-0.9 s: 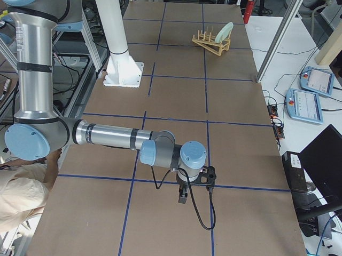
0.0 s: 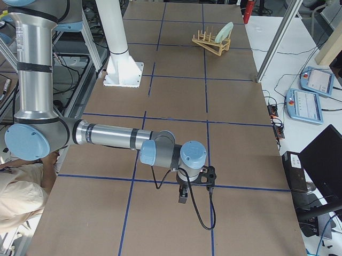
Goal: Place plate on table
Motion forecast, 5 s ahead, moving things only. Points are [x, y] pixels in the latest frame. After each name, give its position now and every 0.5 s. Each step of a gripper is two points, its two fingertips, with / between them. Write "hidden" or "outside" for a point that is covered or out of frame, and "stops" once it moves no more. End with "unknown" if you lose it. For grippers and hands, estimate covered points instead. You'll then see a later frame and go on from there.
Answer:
pale green plate: [224, 33] [224, 33] [224, 33] [224, 33] [224, 33] [224, 33] [224, 33] [226, 28] [224, 23] [217, 23] [203, 31]
right gripper: outside outside outside outside [227, 18]/[235, 13] [229, 20]/[234, 17] [231, 23]/[234, 22] [233, 19]/[235, 18] [231, 14]/[233, 14] [225, 14]/[227, 13] [212, 24]/[214, 24]

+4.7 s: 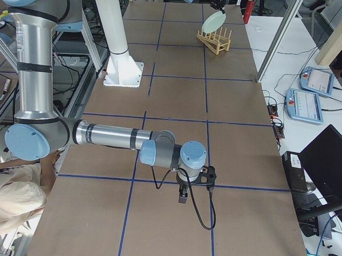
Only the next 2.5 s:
pale green plate: [214, 22] [193, 40] [175, 55] stops
right gripper: [222, 13]/[224, 13] [203, 35]/[204, 35] [186, 53]/[188, 54] [194, 41]/[198, 43] [199, 35]/[204, 37] outside

